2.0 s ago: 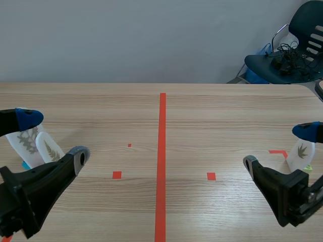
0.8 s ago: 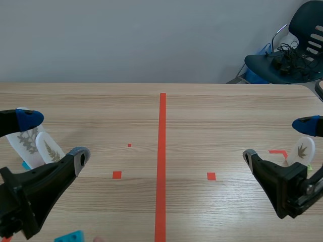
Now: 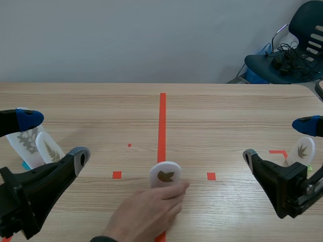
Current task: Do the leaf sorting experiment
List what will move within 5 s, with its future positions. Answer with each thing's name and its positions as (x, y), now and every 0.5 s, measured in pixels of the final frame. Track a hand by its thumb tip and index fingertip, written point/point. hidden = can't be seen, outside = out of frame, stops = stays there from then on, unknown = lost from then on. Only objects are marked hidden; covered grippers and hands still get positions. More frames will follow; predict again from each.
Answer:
white card with broad lobed leaf and blue base: (166, 176) (166, 176) (166, 176) (162, 181) (237, 154) (278, 165) (290, 175) stops
robot's left gripper: (67, 132) (67, 132) (67, 132) (67, 132) (67, 132) (67, 132) (67, 132) (67, 132) (67, 132) (69, 134) (120, 179)
robot's right gripper: (272, 139) (224, 129) (167, 165) (162, 176) (229, 128) (286, 156) (292, 161) outside (255, 109) (240, 115) (243, 110)

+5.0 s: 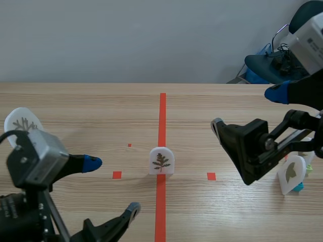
white card with feathery leaf and pink base: (161, 161) (161, 161) (171, 160) (169, 156) (167, 153) (125, 143) (53, 173) (51, 186) stops
robot's left gripper: (120, 179) (154, 166) (183, 158) (185, 151) (175, 156) (123, 131) (62, 156) (60, 179) (42, 160) (59, 89) (89, 123)
robot's right gripper: (243, 110) (253, 105) (254, 105) (254, 105) (254, 105) (254, 105) (254, 105) (254, 105) (254, 105) (260, 101) (267, 99)

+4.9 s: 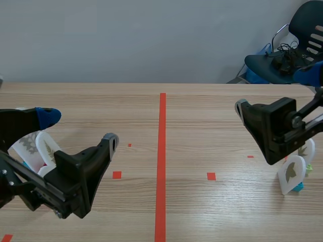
white card with broad lobed leaf and blue base: (292, 175) (292, 175) (292, 175) (292, 175) (292, 175) (292, 175) (292, 175) (292, 175) (292, 175) (292, 175) (301, 176)
tall white card with narrow leaf: hidden (127, 181) (152, 153) (168, 136) (168, 136) (168, 136) (194, 134) (228, 131) (261, 128) (277, 154) (284, 160)
human hand: outside (110, 189)/(145, 186) (116, 184)/(147, 174) (119, 180)/(148, 168) outside outside outside outside outside outside outside
robot's right gripper: (268, 93) (267, 99) (267, 96) (266, 97) (219, 127) (169, 135) (166, 143) (170, 111) (255, 133) (269, 155) (280, 161)

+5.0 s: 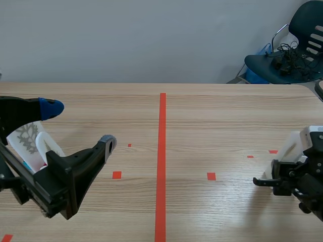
small white card with round leaf and yellow base: hidden hidden hidden hidden hidden (160, 191) (160, 191) (160, 191) (160, 191) (157, 192) (201, 189)
robot's right gripper: (280, 161) (286, 115) (255, 124) (250, 114) (250, 112) (250, 112) (246, 114) (173, 169) (152, 187) (152, 191) (190, 153)

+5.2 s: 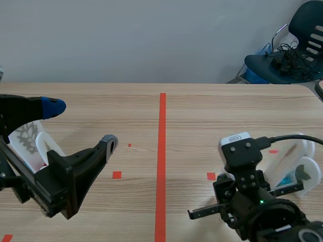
tall white card with narrow leaf: (286, 161) (296, 162) stops
small white card with round leaf and yellow base: (230, 187) (274, 177) (272, 178) (270, 179) (268, 180) (268, 180) (268, 180) (268, 180) (268, 180) hidden hidden
wide white card with ginkgo leaf: hidden hidden hidden hidden hidden hidden (81, 222) (132, 184) (146, 174) (146, 174) (155, 171)
human hand: outside outside outside outside outside outside (48, 237)/(116, 202) (107, 189)/(163, 183) outside outside outside
robot's right gripper: (225, 174) (267, 164) (265, 169) (269, 119) (223, 149) (231, 121) (231, 120) (231, 120) (231, 120) (180, 158) (138, 166)

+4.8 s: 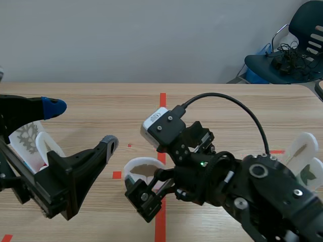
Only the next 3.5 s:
wide white card with ginkgo leaf: (146, 174) (169, 165) (191, 157) (232, 158) (250, 179) (255, 184) stops
robot's right gripper: (152, 157) (140, 174) (142, 154) (227, 159) (245, 174) (260, 172) (265, 109) (228, 137)

